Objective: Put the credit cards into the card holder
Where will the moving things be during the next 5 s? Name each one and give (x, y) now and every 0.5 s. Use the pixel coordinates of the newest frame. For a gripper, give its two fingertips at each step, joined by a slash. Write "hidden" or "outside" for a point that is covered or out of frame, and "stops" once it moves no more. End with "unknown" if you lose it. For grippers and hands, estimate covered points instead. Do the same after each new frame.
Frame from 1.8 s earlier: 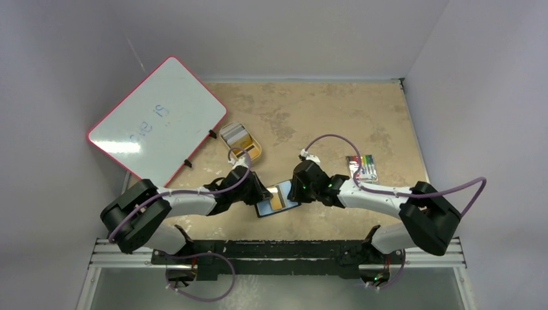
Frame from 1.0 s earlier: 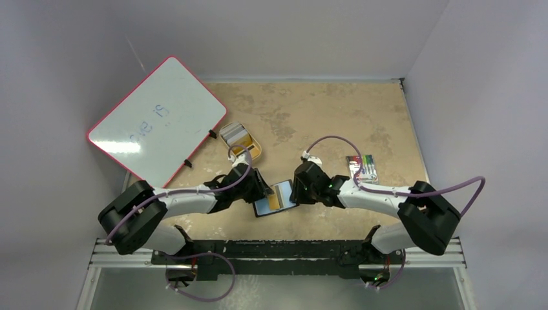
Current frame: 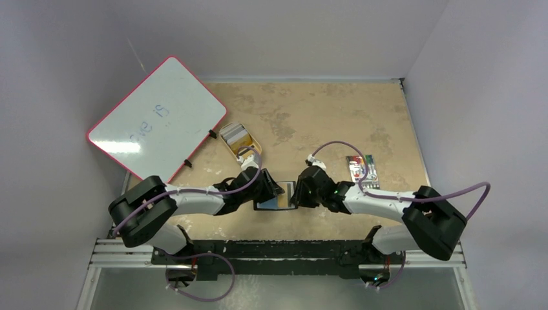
robot's left gripper: (278, 193)/(284, 190) (273, 189)/(280, 187) (252, 175)/(261, 173) (235, 135)/(247, 137) (233, 130)/(246, 138) (232, 132)/(244, 140) (233, 131)/(241, 137) (236, 134)/(240, 136) (240, 135)/(241, 135) (242, 138)/(242, 138) (248, 133)/(249, 133)
robot's right gripper: (291, 201)/(296, 201) (291, 201)/(296, 202) (286, 188)/(290, 188) (280, 187)/(284, 187) (279, 188)/(284, 188) (279, 188)/(284, 188) (279, 186)/(284, 186) (279, 186)/(284, 186) (279, 186)/(283, 186) (276, 185)/(281, 185) (284, 167)/(289, 167)

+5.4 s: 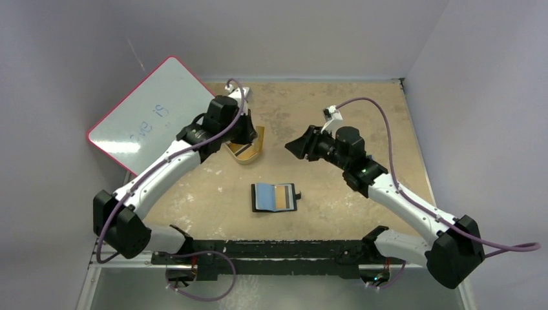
gold credit card: (259, 139) (269, 148) (277, 152) (280, 160) (284, 172) (281, 188) (280, 193) stops
robot's left gripper: (256, 134)/(257, 134) (264, 142)/(264, 142) (271, 147)/(271, 147) (265, 154)/(269, 153) (245, 173)/(254, 171) (245, 195)/(254, 191) (247, 198)/(253, 195) (249, 198)/(254, 196) stops
robot's right gripper: (286, 145)/(294, 144) (285, 139)/(289, 137) (282, 147)/(284, 146) (286, 155)/(286, 155) (291, 164)/(291, 164) (283, 183)/(283, 183) (284, 188)/(284, 188) stops

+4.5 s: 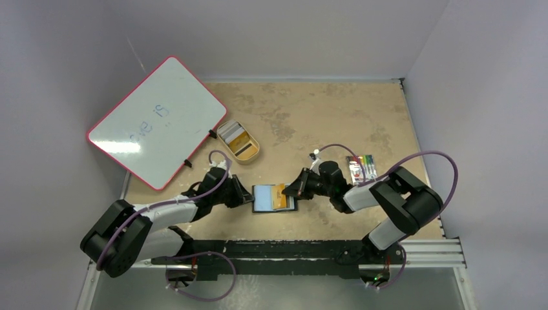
black card holder with blue sleeves: (275, 198) (276, 198) (276, 198) (278, 198) (279, 198) (280, 198) (281, 198) (281, 198) (281, 198) (285, 200) (287, 199)
gold card with dark stripe: (283, 198) (284, 198) (285, 197) (286, 197) (287, 197) (288, 197) (289, 197) (289, 197) (290, 197) (293, 199) (296, 199)

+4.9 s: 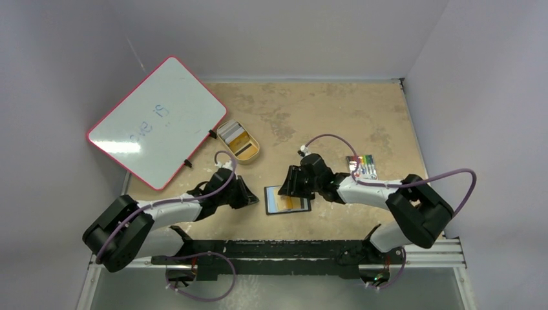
robot's left gripper: (256, 199)/(258, 199) (260, 196)/(263, 195) (264, 199)/(267, 198) (266, 200)/(268, 199) (267, 200)/(269, 199) (268, 200)/(270, 199) (265, 200)/(267, 199) (258, 187)/(264, 185) (233, 151)/(246, 150) (227, 138)/(240, 143) (226, 132)/(239, 139)

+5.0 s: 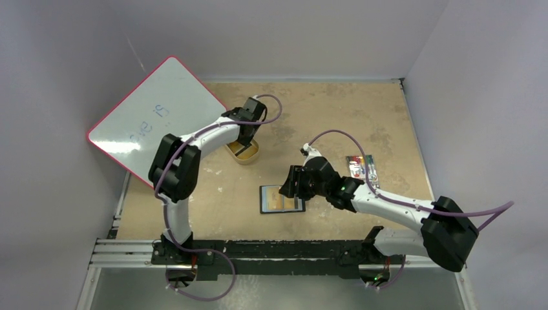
gold credit card: hidden hidden hidden hidden hidden (257, 149) (260, 169) (264, 190) (265, 196) stops
robot's left gripper: (226, 132)/(239, 140) (225, 131)/(236, 139) (227, 132)/(233, 136) (230, 133)/(231, 134) (237, 133)/(238, 134) (256, 154)/(257, 154) (265, 187)/(265, 187) (261, 197)/(262, 197) stops
robot's right gripper: (280, 191)/(291, 190) (280, 191)/(291, 190) (280, 191)/(291, 190) (280, 191)/(291, 190) (280, 192)/(290, 192) (281, 192)/(297, 193) (284, 192)/(299, 194) (285, 193)/(299, 195) (287, 194)/(302, 196) (285, 192)/(300, 193) (282, 192)/(295, 193)

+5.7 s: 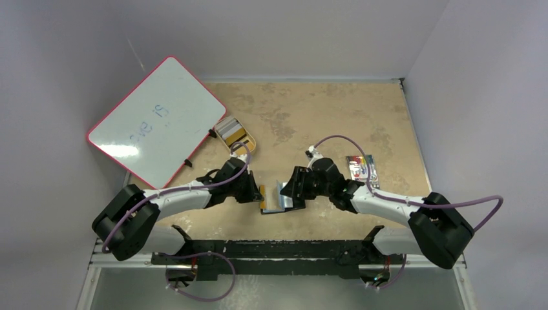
gold credit card: (262, 197) (258, 193) (254, 187) (266, 191) (271, 196) (271, 197) (272, 194) stops
robot's left gripper: (262, 198)/(262, 198) (257, 193)/(257, 193) (249, 184)/(249, 184) (264, 193)/(265, 193) (269, 198)/(269, 198) (268, 200)/(269, 199) (269, 196)/(270, 196) stops

